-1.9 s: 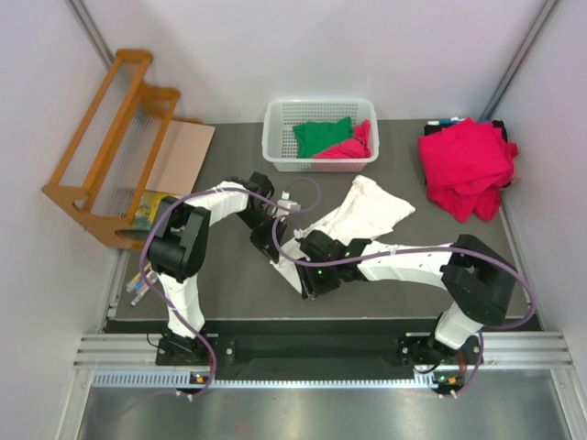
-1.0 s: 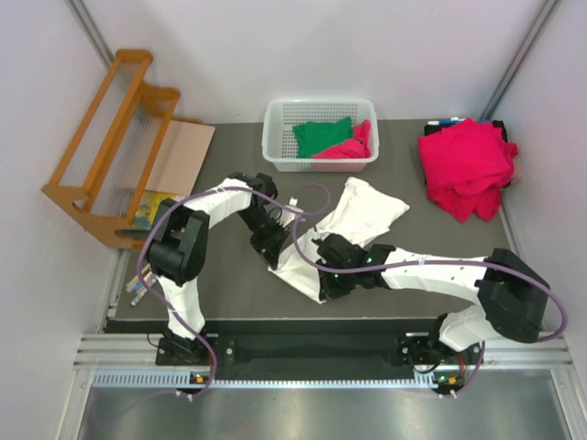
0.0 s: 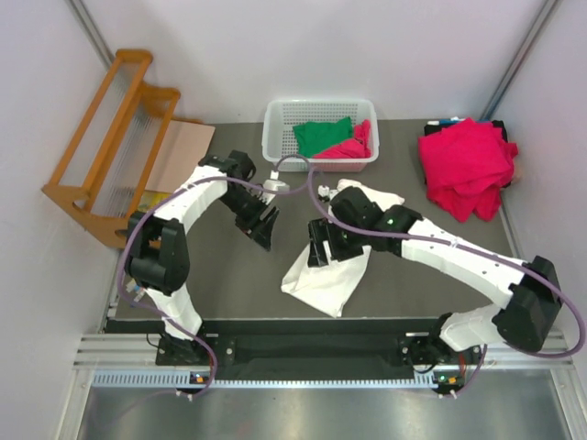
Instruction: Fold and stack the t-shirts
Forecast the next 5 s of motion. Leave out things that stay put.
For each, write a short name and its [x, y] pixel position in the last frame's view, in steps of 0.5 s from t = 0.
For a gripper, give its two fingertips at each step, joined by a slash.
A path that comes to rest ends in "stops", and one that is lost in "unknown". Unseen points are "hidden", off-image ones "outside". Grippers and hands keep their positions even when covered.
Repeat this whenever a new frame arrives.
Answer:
robot's left gripper: [261, 243]/[271, 251] [250, 231]/[261, 239] [244, 235]/[256, 243] [244, 234]/[255, 242] [244, 235]/[256, 243] [244, 236]/[256, 244] [244, 236]/[256, 244] [244, 238]/[256, 246] [245, 240]/[257, 248] [276, 261]/[284, 271] [277, 271]/[286, 280]
robot's right gripper: [310, 264]/[332, 257] [302, 258]/[321, 256] [296, 232]/[313, 229] [307, 233]/[322, 230] [308, 240]/[322, 237] [315, 242]/[316, 242] [318, 239]/[318, 239] [326, 228]/[326, 228] [329, 223]/[331, 223] [327, 211]/[355, 209] [329, 275]/[356, 271]

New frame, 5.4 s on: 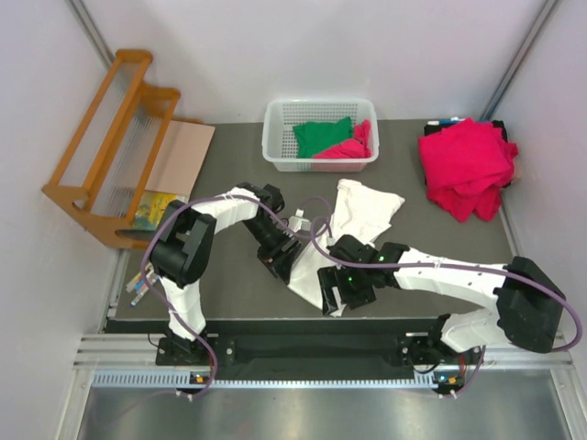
white t-shirt: [344, 245] [344, 245] [344, 245] [344, 245] [344, 245] [344, 245] [342, 245] [332, 250] [320, 256] [328, 242] [332, 236]
robot's left gripper: [279, 277]/[289, 284] [286, 277]/[297, 284] [285, 278]/[297, 286] [284, 280]/[293, 286] [281, 284]/[284, 287] [280, 280]/[290, 287] [286, 282]/[286, 282] [270, 282]/[270, 282] [258, 285]/[258, 286] [291, 226]/[291, 227] [310, 205]/[310, 205]
robot's right gripper: [324, 312]/[349, 306] [323, 311]/[345, 307] [327, 313]/[341, 311] [330, 312]/[337, 311] [332, 311]/[335, 311] [332, 311]/[334, 311] [332, 311]/[332, 311] [329, 314]/[329, 314] [321, 320]/[321, 320] [346, 264]/[346, 264] [362, 239]/[362, 239]

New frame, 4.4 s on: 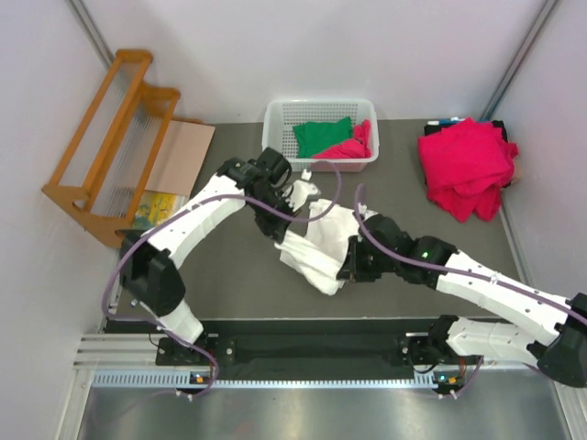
white t-shirt: [327, 244] [331, 237] [333, 233] [339, 229] [346, 225] stops
robot's left gripper: [280, 241]/[280, 241] [310, 205]/[310, 205] [313, 204]/[313, 204] [318, 197]/[321, 199] [301, 194]/[320, 209] [262, 146]/[288, 159] [245, 191]/[271, 202] [237, 193]/[263, 202] [234, 192]/[260, 201] [230, 191]/[256, 200] [228, 192]/[254, 201]
robot's right gripper: [340, 275]/[340, 275] [358, 245]/[358, 245] [369, 226]/[369, 226] [371, 225]/[371, 225] [370, 209]/[396, 217] [367, 185]/[394, 192] [330, 215]/[348, 228] [324, 183]/[345, 193] [315, 210]/[334, 218] [319, 201]/[337, 205] [338, 203]/[351, 213]

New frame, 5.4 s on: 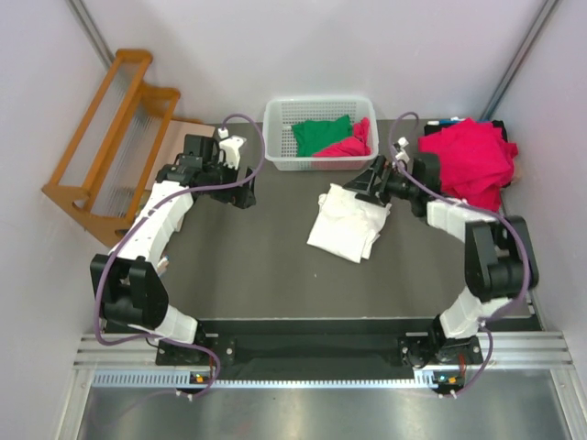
white t-shirt: [348, 225] [348, 225] [348, 225] [348, 225] [348, 225] [348, 225] [348, 225] [342, 227] [335, 231] [374, 188] [434, 139]
robot's right gripper: [344, 186]/[355, 195] [335, 221]/[344, 236] [331, 209]/[337, 228] [312, 206]/[320, 223] [344, 188]/[353, 205] [381, 197]/[391, 217] [382, 198]/[391, 218] [361, 197]/[372, 214] [347, 221]/[348, 223] [348, 198]/[349, 199] [449, 130]/[449, 131]

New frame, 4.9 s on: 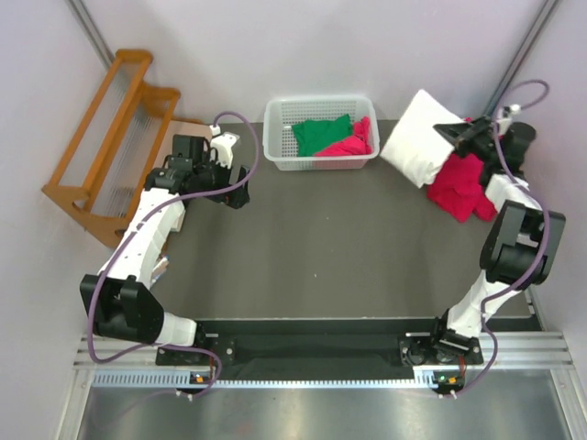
white t-shirt: [422, 138] [454, 130] [464, 121] [470, 139] [470, 151] [471, 153] [473, 155] stops
robot's left gripper: [222, 188]/[248, 199] [223, 190]/[250, 200] [224, 197]/[250, 207] [222, 198]/[249, 208] [222, 198]/[249, 208] [224, 199]/[249, 208] [223, 200]/[249, 210] [220, 202]/[246, 212] stops
robot's right gripper: [433, 128]/[433, 129] [466, 120]/[465, 121] [485, 100]/[484, 102] [490, 136]/[490, 137] [481, 148]/[487, 174] [515, 49]/[543, 78] [445, 112]/[465, 134] [449, 117]/[460, 143] [467, 128]/[474, 154] [461, 121]/[468, 147] [446, 126]/[454, 151]

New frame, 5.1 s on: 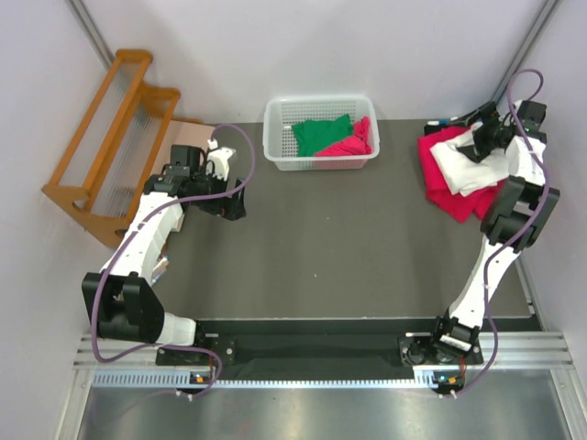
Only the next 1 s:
robot's left gripper: [219, 204]/[245, 214] [210, 173]/[240, 176] [196, 195]/[225, 195]
robot's right gripper: [445, 126]/[453, 150] [387, 101]/[408, 105] [393, 194]/[421, 196]

